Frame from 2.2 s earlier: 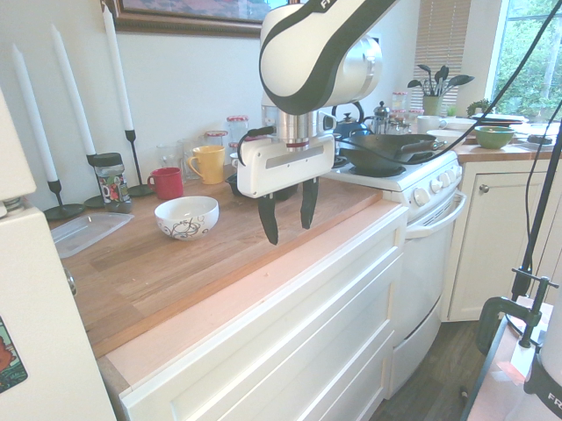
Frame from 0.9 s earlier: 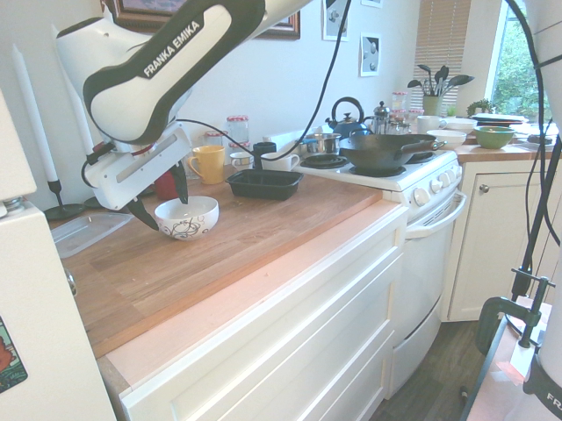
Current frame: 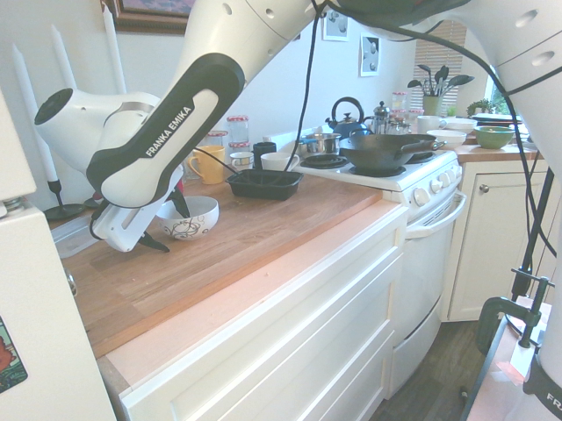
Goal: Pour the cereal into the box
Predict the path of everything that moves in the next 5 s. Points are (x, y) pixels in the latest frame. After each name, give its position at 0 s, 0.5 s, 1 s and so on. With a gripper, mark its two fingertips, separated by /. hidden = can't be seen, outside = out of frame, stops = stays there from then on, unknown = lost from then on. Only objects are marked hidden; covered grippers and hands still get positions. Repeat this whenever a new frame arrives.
white patterned bowl: (187, 218) (187, 218) (191, 218) (203, 213) (203, 189) (213, 158) (228, 148) (239, 153) stops
gripper: (187, 213)/(167, 244) (186, 221)/(172, 243) (187, 230)/(183, 237) (195, 226)/(192, 230) (185, 197)/(182, 200) (199, 153)/(195, 155) (211, 146)/(207, 146) (223, 146)/(220, 144) (228, 143)/(225, 141) (230, 143)/(228, 140) (237, 136)/(235, 133)

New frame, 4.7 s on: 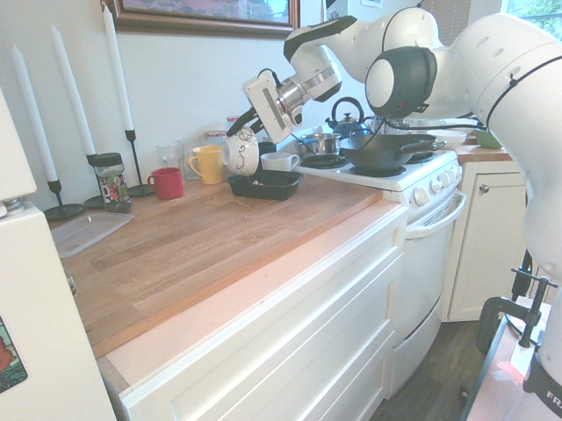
white patterned bowl: (241, 151) (240, 150) (241, 148) (242, 148) (216, 145) (201, 158) (191, 175) (187, 200) (188, 212) stops
gripper: (232, 139)/(230, 136) (234, 137)/(233, 133) (234, 133)/(233, 129) (235, 131)/(233, 128) (202, 134)/(198, 133) (190, 160)/(186, 162) (177, 181)/(174, 184) (175, 208)/(172, 211) (179, 223)/(176, 227) (179, 224)/(176, 228) (182, 211)/(173, 219)

